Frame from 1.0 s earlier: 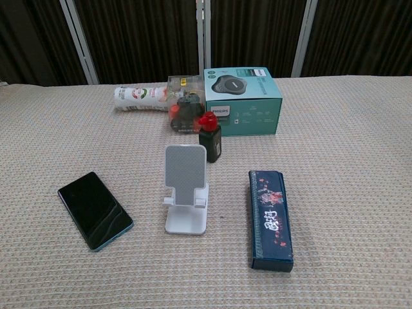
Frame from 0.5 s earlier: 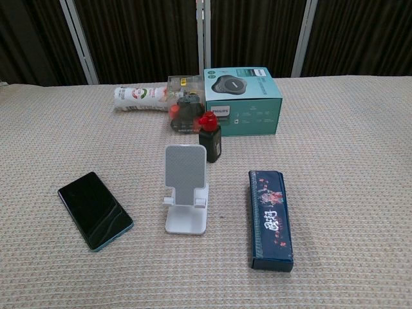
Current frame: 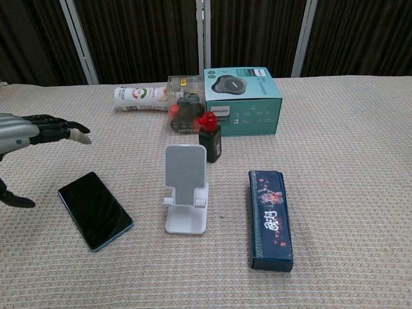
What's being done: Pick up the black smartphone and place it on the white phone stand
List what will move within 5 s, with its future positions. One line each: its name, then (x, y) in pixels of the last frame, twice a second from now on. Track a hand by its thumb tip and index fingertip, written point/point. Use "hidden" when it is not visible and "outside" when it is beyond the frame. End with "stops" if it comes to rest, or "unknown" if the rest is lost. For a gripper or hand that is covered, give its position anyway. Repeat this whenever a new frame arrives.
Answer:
black smartphone: (95, 210) (95, 210) (94, 210) (91, 205) (93, 170) (137, 116) (162, 125) (173, 137) (181, 143) (186, 149) (188, 152)
silver five-fingered robot hand: (33, 205)/(89, 142) (56, 227)/(111, 185) (69, 227)/(118, 190) (75, 226)/(117, 190) (79, 195)/(121, 163) (115, 132)/(170, 114) (142, 140)/(198, 139) (152, 153)/(207, 157) (159, 160)/(213, 164) (164, 166)/(217, 171) (163, 169)/(226, 172)

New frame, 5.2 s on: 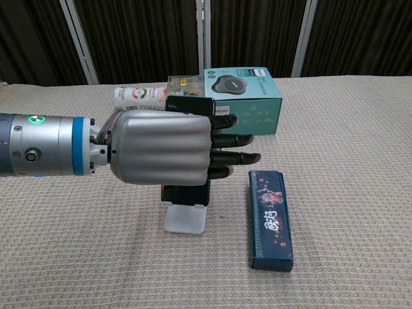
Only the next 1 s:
silver five-fingered robot hand: (162, 169)/(230, 171) (100, 101)/(154, 61) outside

